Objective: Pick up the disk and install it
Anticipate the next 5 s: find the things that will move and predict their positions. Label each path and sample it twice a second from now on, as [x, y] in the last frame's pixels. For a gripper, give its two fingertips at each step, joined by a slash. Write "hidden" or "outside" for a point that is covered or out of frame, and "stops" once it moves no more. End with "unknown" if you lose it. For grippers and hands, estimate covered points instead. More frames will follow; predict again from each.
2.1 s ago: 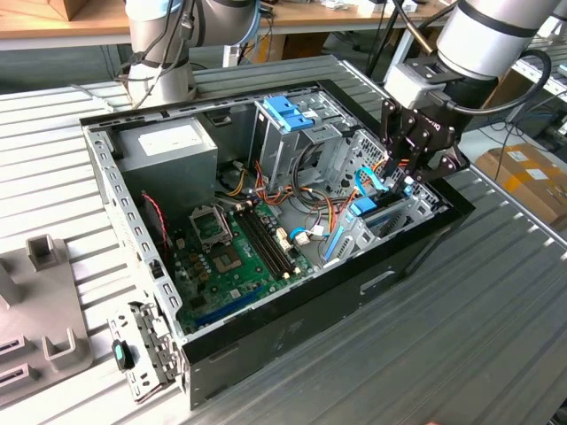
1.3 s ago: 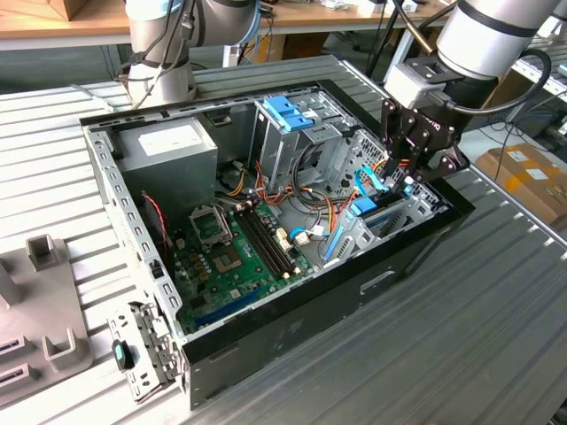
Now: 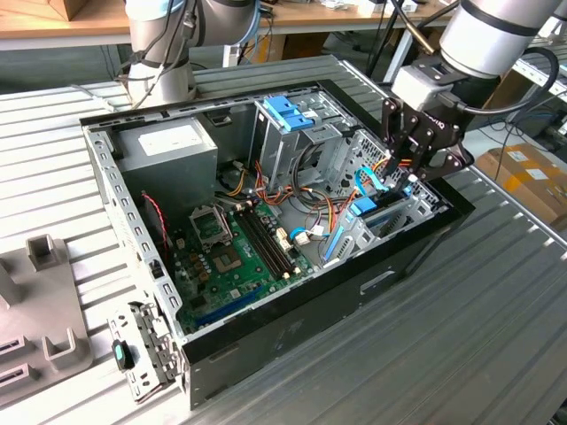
gripper: [390, 173]/[402, 185] [392, 171]/[405, 184] [394, 170]/[407, 182] [395, 168]/[408, 180] [396, 168]/[409, 180] [397, 167]/[410, 179] [404, 163]/[417, 175] [408, 162]/[421, 173] [411, 160]/[424, 171] [415, 158]/[428, 169] [416, 157]/[430, 168]

